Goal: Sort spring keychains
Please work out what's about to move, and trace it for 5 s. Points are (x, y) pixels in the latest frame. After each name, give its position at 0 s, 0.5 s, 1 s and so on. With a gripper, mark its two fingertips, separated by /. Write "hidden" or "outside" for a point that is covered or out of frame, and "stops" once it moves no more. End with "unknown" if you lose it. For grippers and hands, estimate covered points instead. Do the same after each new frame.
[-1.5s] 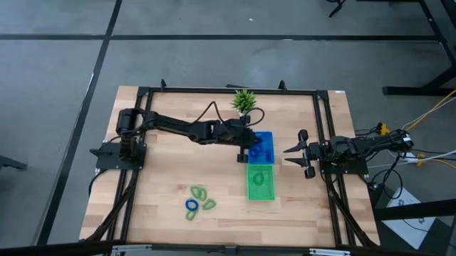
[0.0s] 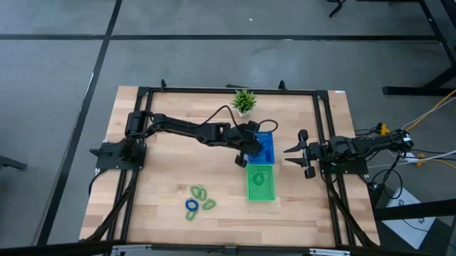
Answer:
left gripper: (261, 146)/(261, 148) (258, 146)/(257, 149) (257, 144)/(256, 151) (258, 143)/(256, 152) (258, 144)/(256, 153) (250, 154)/(247, 165) (236, 172)/(232, 182) (223, 182)/(218, 192) (210, 181)/(206, 191) (206, 182)/(202, 191) (205, 186)/(202, 194)

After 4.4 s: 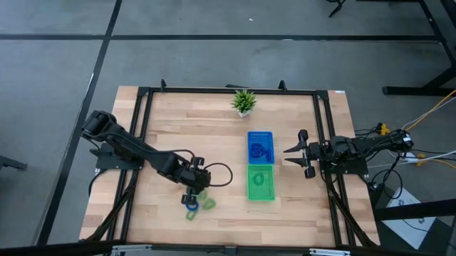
green spring keychain: (202, 194) (202, 194) hidden hidden hidden hidden hidden (223, 172) (244, 170) (256, 171) (257, 171)
left gripper: (206, 181)/(202, 191) (205, 186)/(202, 194) (204, 189)/(202, 194) (205, 189)/(204, 192) (207, 187)/(206, 189) (209, 181)/(208, 183) (211, 173)/(211, 175) (223, 166)/(223, 169) (245, 164)/(244, 166) (256, 165)/(256, 167) (257, 165)/(257, 167)

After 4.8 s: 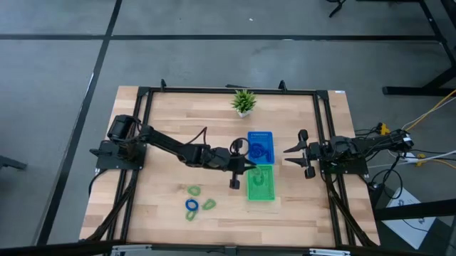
green spring keychain: (256, 171) (258, 171) (260, 170) (259, 172) (258, 176) (256, 179) stops
left gripper: (256, 165)/(256, 167) (259, 165)/(258, 167) (261, 163)/(260, 165) (260, 166)/(259, 169) (259, 171)/(258, 173) (258, 176)/(257, 178) (256, 176)/(254, 183) (246, 178)/(242, 188) (220, 186)/(215, 196) (202, 192)/(197, 201) (202, 191)/(197, 201)

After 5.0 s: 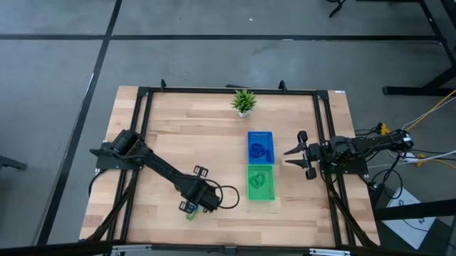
green spring keychain: hidden hidden hidden hidden hidden hidden (221, 143) (238, 157) (250, 165) (253, 166) (255, 171)
left gripper: (202, 191)/(197, 201) (198, 190)/(194, 197) (196, 191)/(195, 193) (202, 181)/(200, 183) (205, 166)/(205, 168) (209, 152)/(209, 154) (217, 140)/(217, 142) (235, 153)/(235, 155) (246, 160)/(246, 162) (249, 162)/(249, 164) (251, 167)/(251, 170)

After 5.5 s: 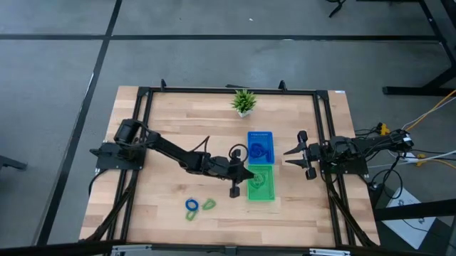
left gripper: (254, 175)/(254, 177) (257, 176)/(256, 178) (259, 177)/(259, 179) (258, 178)/(256, 183) (256, 178)/(254, 186) (244, 184)/(241, 193) (225, 193)/(221, 203) (212, 198)/(208, 207) (210, 197)/(207, 205) stops

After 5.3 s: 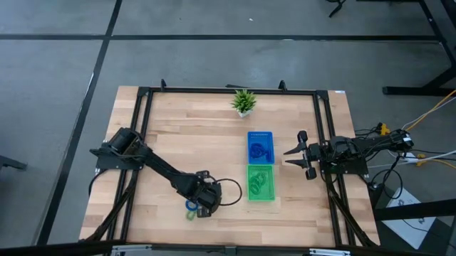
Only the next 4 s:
green spring keychain: hidden hidden (227, 183) (242, 180) (254, 178) (256, 180) stops
left gripper: (209, 201)/(208, 203) (214, 193)/(213, 195) (230, 179)/(229, 181) (244, 175)/(243, 177) (255, 172)/(254, 175) (256, 171)/(254, 179) (243, 175)/(241, 185) (215, 193)/(210, 203) (196, 205)/(190, 215)

